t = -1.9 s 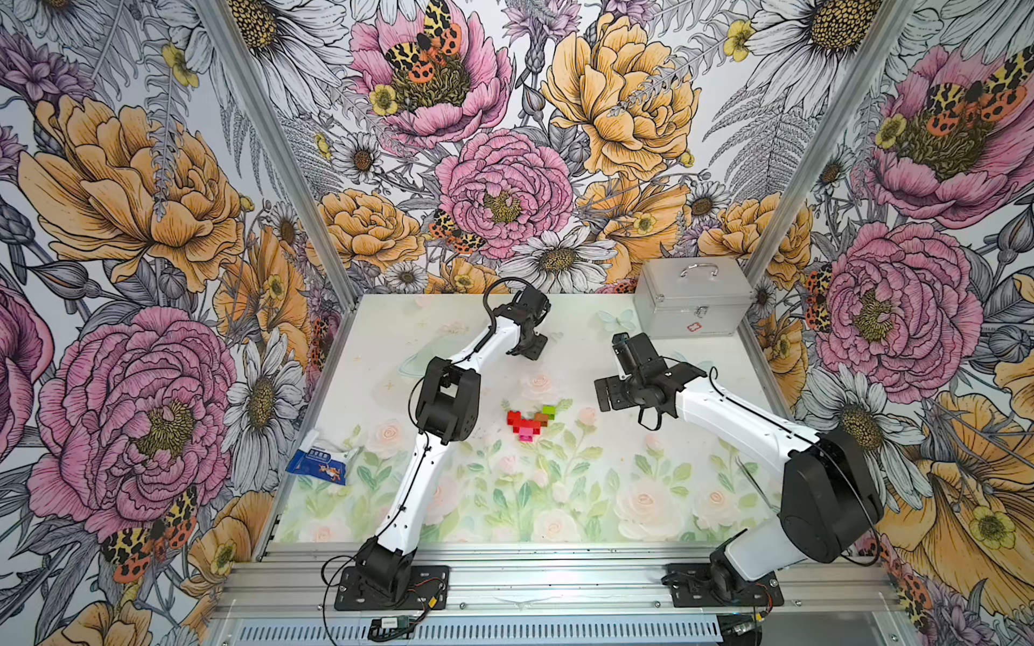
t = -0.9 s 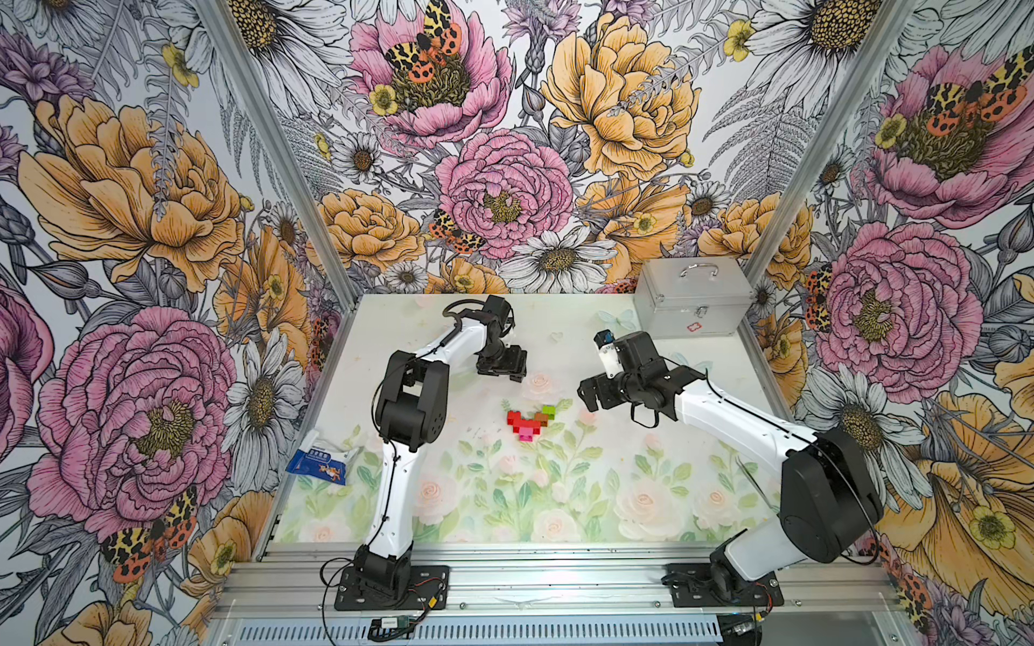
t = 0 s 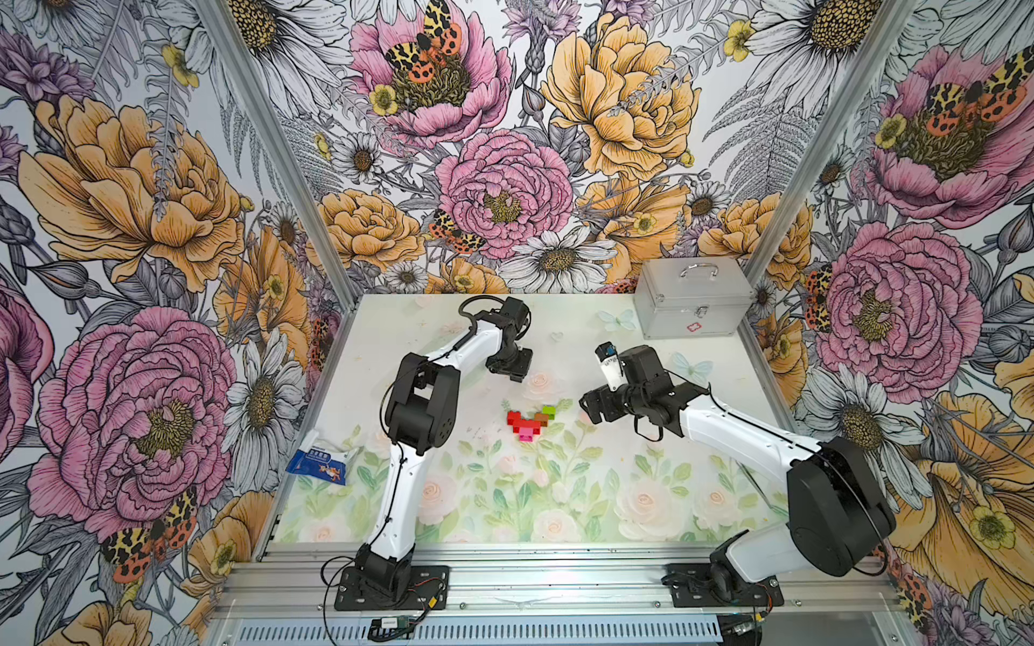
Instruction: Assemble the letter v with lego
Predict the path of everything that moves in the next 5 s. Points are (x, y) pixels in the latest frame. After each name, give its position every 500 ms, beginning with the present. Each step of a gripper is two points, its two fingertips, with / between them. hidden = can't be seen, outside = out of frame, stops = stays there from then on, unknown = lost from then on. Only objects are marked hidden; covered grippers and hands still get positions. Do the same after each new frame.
small black lego brick: (517, 376) (517, 375) (521, 362) (533, 363) (541, 368) (541, 368) (542, 371) (536, 380) hidden hidden hidden
robot's left gripper: (511, 372)/(525, 375) (511, 374)/(522, 376) (523, 367)/(533, 365) (538, 373)/(544, 368) (548, 373)/(553, 368) (551, 373)/(556, 368) (547, 374)/(557, 365) (459, 373)/(472, 347) (432, 401)/(449, 372) (432, 414)/(453, 386) (429, 417)/(449, 388)
robot's right gripper: (581, 403)/(613, 388) (580, 403)/(611, 388) (569, 406)/(595, 386) (551, 387)/(566, 359) (541, 379)/(551, 353) (542, 378)/(547, 365) (540, 378)/(545, 367) (524, 383)/(536, 378) (503, 391)/(516, 391) stops

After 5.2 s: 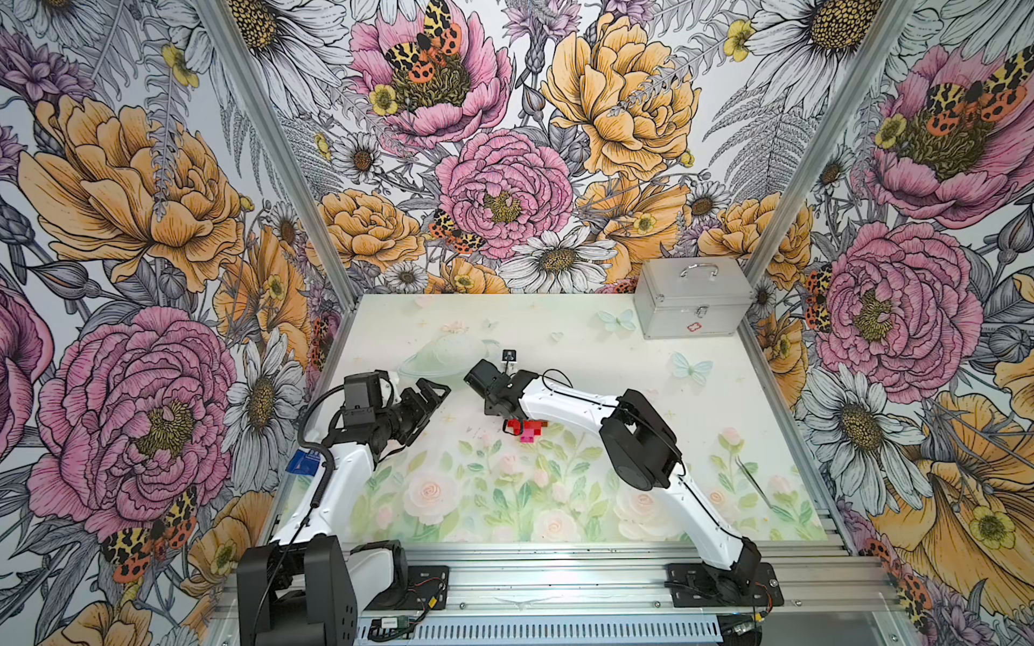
robot's left gripper: (428, 418)/(448, 390) (438, 423)/(462, 396) (477, 379)/(503, 367) (483, 393)/(505, 385) (482, 396)/(504, 388) (479, 396)/(501, 387) (469, 386)/(495, 377) (472, 358)/(501, 379) (503, 371)/(513, 405) (506, 381)/(511, 413) (509, 382)/(513, 413)
robot's right gripper: (499, 398)/(516, 399) (509, 384)/(533, 380) (541, 459)/(563, 453) (533, 442)/(554, 440) (529, 436)/(549, 435) (528, 430)/(549, 429) (527, 427)/(547, 424) (549, 417)/(572, 418) (592, 422)/(615, 427) (603, 427)/(626, 432) (580, 425)/(593, 428)

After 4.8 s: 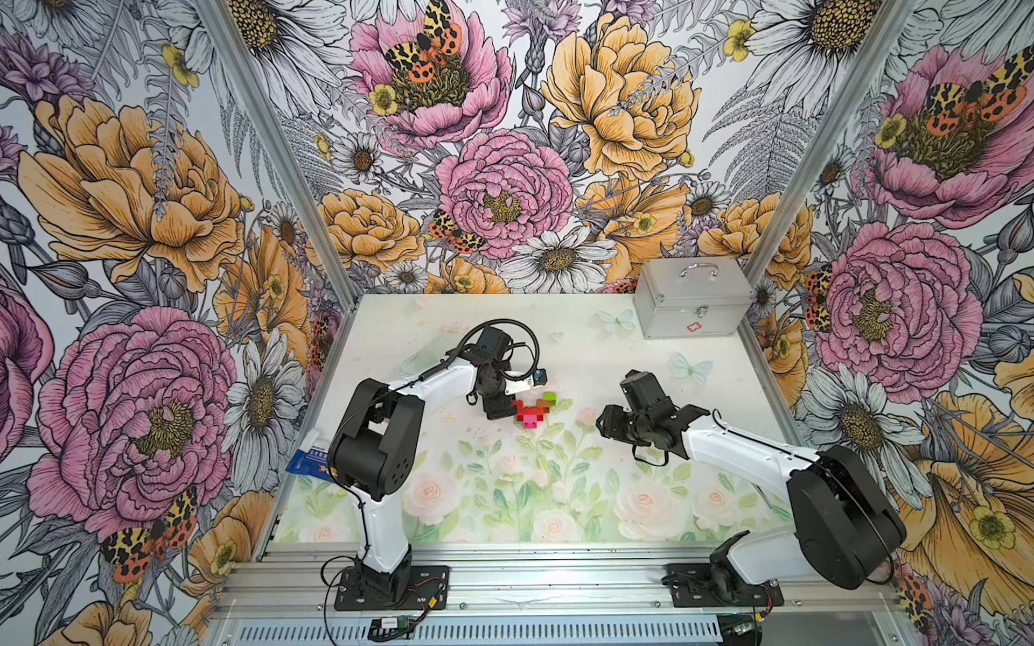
robot's right gripper: (597, 423)/(616, 428) (557, 436)/(563, 439) (544, 422)/(549, 425) (541, 419)/(545, 422) (541, 419)/(546, 421) (542, 418)/(547, 421) (541, 416)/(546, 419) stops

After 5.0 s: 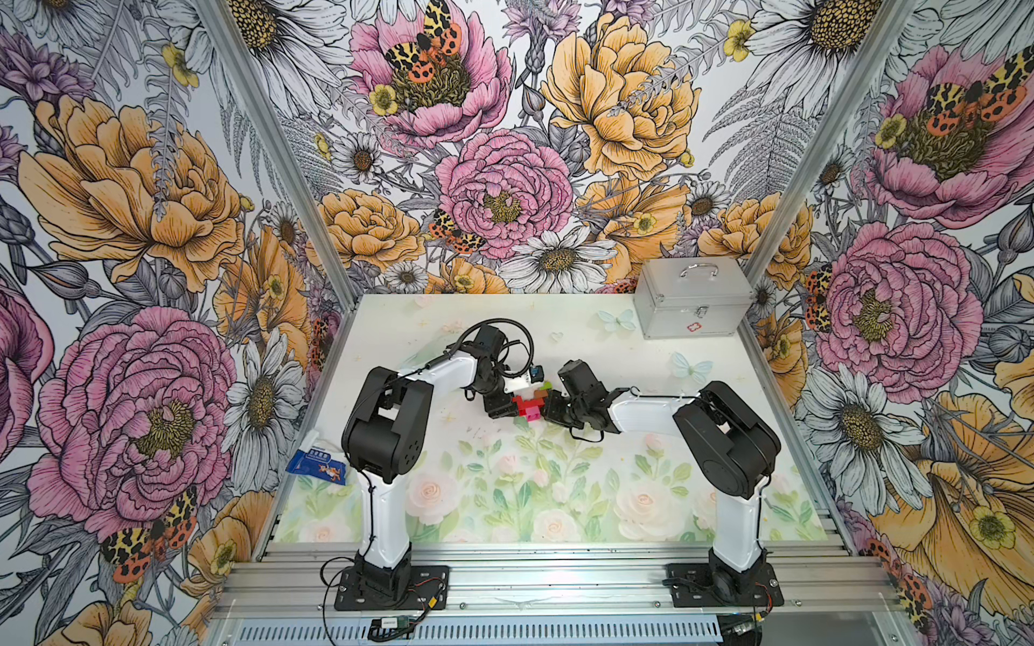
robot's left gripper: (512, 390)/(516, 414) (511, 391)/(515, 413) (511, 390)/(515, 411) (510, 391)/(514, 411) (510, 395)/(513, 412) (509, 393)/(513, 409) (509, 393)/(512, 408) (502, 386)/(510, 410) (487, 356)/(505, 387) (454, 345)/(490, 358) (401, 389)/(443, 382)
robot's right gripper: (541, 410)/(547, 412) (542, 410)/(547, 412) (542, 410)/(547, 412) (541, 408)/(546, 410) (539, 407)/(545, 409) (540, 407)/(545, 409) (539, 406)/(545, 408) (539, 406)/(545, 408) (536, 406)/(542, 408) (527, 407)/(534, 410) (606, 370)/(645, 378)

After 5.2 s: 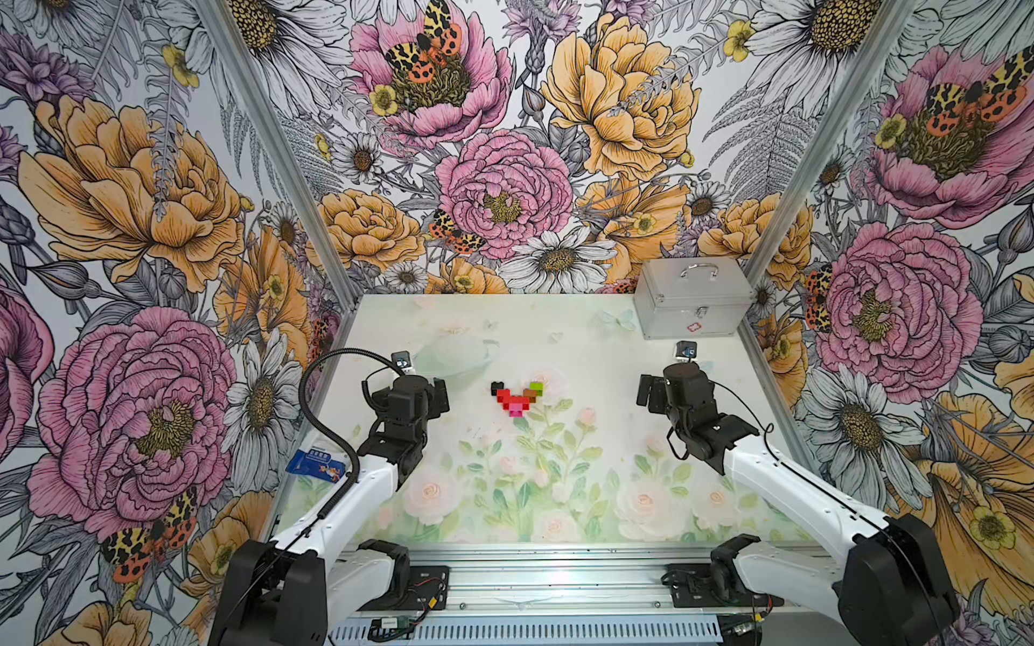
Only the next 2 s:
robot's right gripper: (644, 378)/(688, 383) (678, 390)/(722, 397) (693, 385)/(736, 393) (670, 377)/(710, 380) (672, 373)/(713, 377)

